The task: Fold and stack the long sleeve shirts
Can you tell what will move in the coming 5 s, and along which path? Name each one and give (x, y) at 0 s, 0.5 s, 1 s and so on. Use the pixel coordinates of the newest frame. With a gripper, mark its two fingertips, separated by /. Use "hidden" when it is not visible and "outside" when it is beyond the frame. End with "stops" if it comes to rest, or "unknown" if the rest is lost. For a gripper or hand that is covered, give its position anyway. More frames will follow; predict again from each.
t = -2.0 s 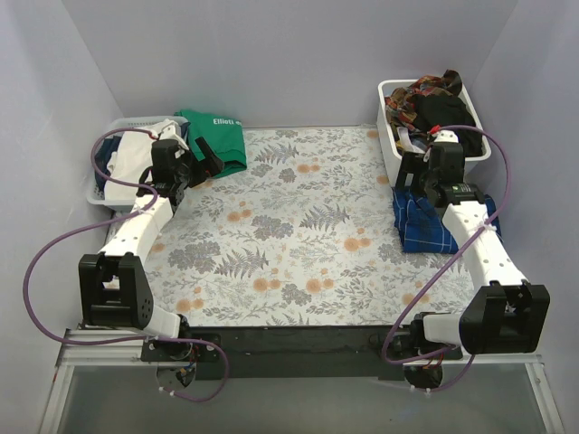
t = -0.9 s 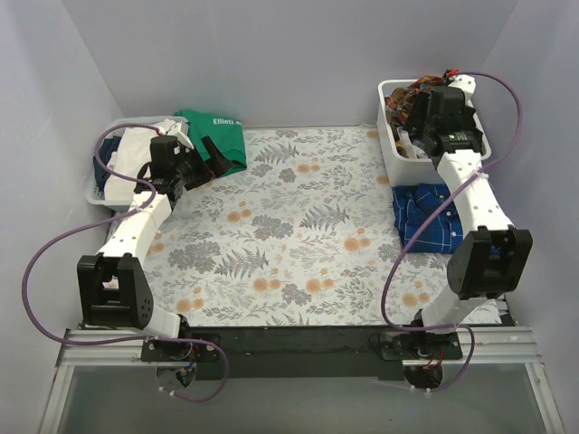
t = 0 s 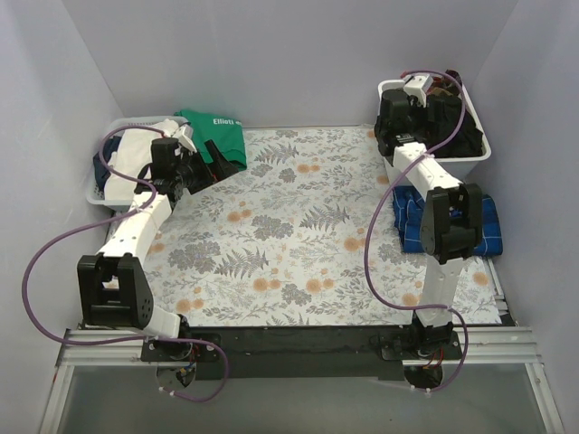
black long sleeve shirt: (448, 122) (449, 123) (450, 123) (449, 122) (440, 116) (400, 114) (316, 211) (264, 271) stops
robot's left gripper: (216, 181)/(237, 170) (218, 176)/(239, 165) (220, 176)/(240, 165) (221, 175)/(239, 167) (222, 172)/(239, 163) (213, 170)/(232, 159) (173, 187)/(192, 167) (161, 184)/(180, 161) (204, 206)/(223, 191) (220, 210)/(240, 199) (218, 208)/(241, 199)
robot's right gripper: (431, 120)/(455, 126) (453, 130)/(477, 135) (450, 140)/(451, 140) (431, 134)/(431, 134) (406, 94)/(406, 94) (331, 75)/(331, 75) (253, 144)/(257, 141) (279, 191)/(317, 170) (289, 216)/(319, 200) (294, 240)/(321, 225) (292, 222)/(305, 215)

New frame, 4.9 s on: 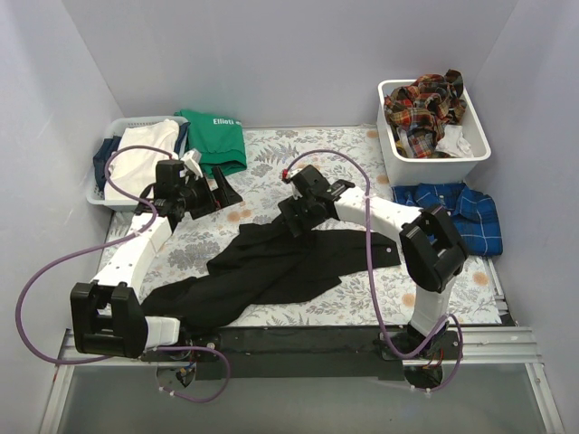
black long sleeve shirt: (264, 271) (263, 267) (257, 250) (255, 244) (250, 236) (244, 227) (243, 228) (243, 228) (241, 224) (269, 179) (309, 137)
robot's left gripper: (219, 208)/(242, 199) (218, 204)/(241, 194) (244, 196)/(268, 199) (241, 181)/(262, 183) (244, 161)/(244, 161) (206, 146)/(206, 146) (207, 157)/(207, 157) (207, 157)/(207, 157) (206, 152)/(206, 152) (202, 126)/(202, 126) (204, 90)/(204, 90)
robot's right gripper: (292, 232)/(315, 220) (286, 208)/(286, 207) (275, 158)/(276, 157) (270, 160)/(270, 160) (273, 164)/(290, 153) (308, 204)/(336, 195) (313, 237)/(338, 229) (315, 242)/(330, 237) (323, 237)/(323, 237) (365, 143)/(365, 143) (432, 77)/(432, 77)

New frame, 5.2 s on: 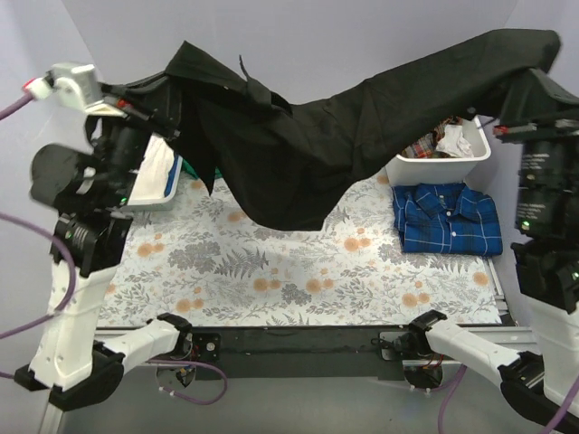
black long sleeve shirt: (324, 124) (332, 210) (329, 250) (325, 289) (325, 290) (325, 290) (324, 283) (307, 243) (285, 240) (269, 234) (268, 232)
robot's left gripper: (177, 69)/(180, 69) (152, 62)/(158, 65) (236, 147)/(252, 147) (251, 176)/(273, 181) (284, 263)/(297, 270) (290, 284)/(306, 290) (304, 275)/(304, 275) (281, 174)/(281, 174) (228, 156)/(228, 156) (227, 150)/(227, 150) (226, 149)/(226, 149)
robot's right gripper: (520, 57)/(520, 57) (541, 20)/(541, 20) (323, 95)/(323, 95) (301, 124)/(327, 119) (333, 214)/(359, 206) (338, 227)/(364, 221) (343, 229)/(370, 223) (343, 228)/(371, 225) (355, 252)/(384, 251) (352, 257)/(377, 255) (344, 249)/(350, 248)

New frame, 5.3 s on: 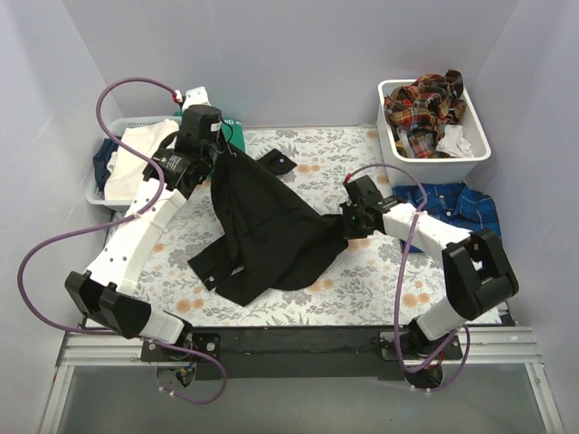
black long sleeve shirt: (268, 231) (270, 185) (286, 161) (329, 215) (339, 265) (340, 267) (340, 267) (340, 268) (322, 256) (293, 233) (270, 215)
robot's left gripper: (224, 148)/(224, 148) (184, 123)/(184, 123) (122, 112)/(126, 110) (184, 209)/(184, 209) (182, 215)/(203, 206) (264, 185)/(283, 182) (318, 229)/(336, 232) (332, 241)/(346, 247) (335, 248)/(335, 248) (295, 168)/(295, 168) (227, 146)/(249, 142)
robot's right gripper: (345, 235)/(345, 235) (403, 134)/(403, 134) (455, 85)/(455, 85) (398, 153)/(398, 153) (432, 232)/(432, 232) (423, 263)/(423, 263) (432, 281)/(432, 281) (435, 282)/(435, 282) (434, 282)/(434, 282) (408, 245)/(408, 245) (377, 199)/(400, 208)

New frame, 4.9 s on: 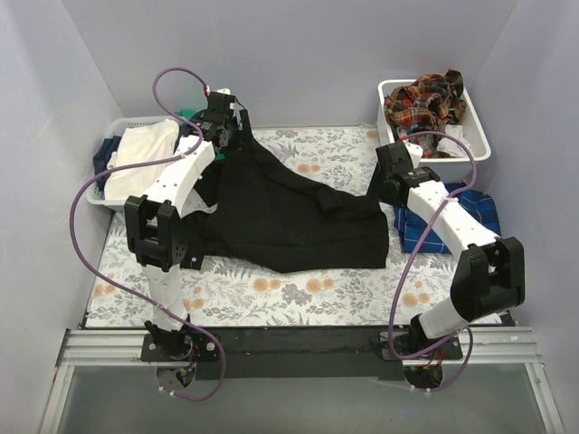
black long sleeve shirt: (270, 215) (270, 215) (270, 215) (270, 215) (270, 215) (270, 212) (269, 206) (263, 200) (253, 201) (232, 220) (236, 252)
robot's left gripper: (224, 149)/(248, 145) (198, 197)/(227, 190) (177, 251)/(202, 235) (176, 271)/(195, 253) (192, 264)/(192, 264) (149, 195)/(149, 195) (150, 145)/(150, 145) (133, 147)/(133, 147) (70, 169)/(70, 169) (7, 198)/(7, 197) outside
robot's right gripper: (375, 195)/(398, 202) (365, 223)/(388, 228) (364, 249)/(387, 254) (359, 252)/(381, 257) (357, 251)/(378, 256) (358, 251)/(379, 255) (360, 251)/(382, 255) (359, 258)/(379, 260) (370, 264)/(370, 264) (373, 267)/(373, 267) (369, 240)/(393, 241)

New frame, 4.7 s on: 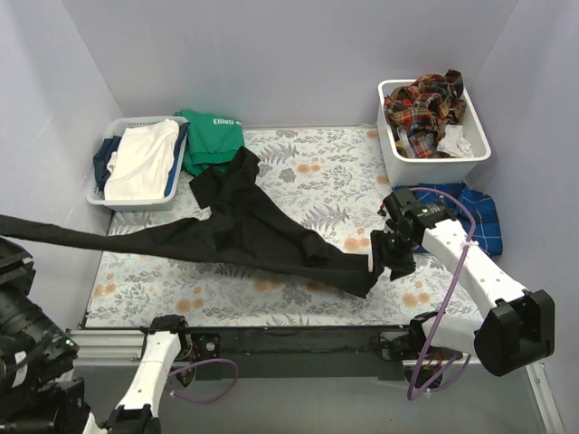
black long sleeve shirt: (224, 235) (245, 266) (245, 267) (247, 265) (258, 255) (269, 246) (278, 237) (282, 234) (285, 233) (285, 231) (277, 224)
robot's left gripper: outside (6, 288)/(12, 256) (94, 227)/(118, 200) (149, 216)/(173, 199) (171, 214)/(191, 204) (192, 213)/(207, 205) (227, 198)/(241, 193) (229, 200)/(245, 193) (218, 210)/(233, 205) (231, 220)/(243, 215) (202, 215)/(212, 210)
robot's right gripper: (372, 277)/(389, 278) (348, 218)/(370, 217) (316, 259)/(333, 250) (304, 266)/(317, 259) (310, 262)/(310, 262) (332, 190)/(332, 190) (351, 181)/(351, 181) (358, 184)/(358, 184) (368, 188)/(368, 188) (365, 192)/(365, 192) (358, 171)/(358, 171)

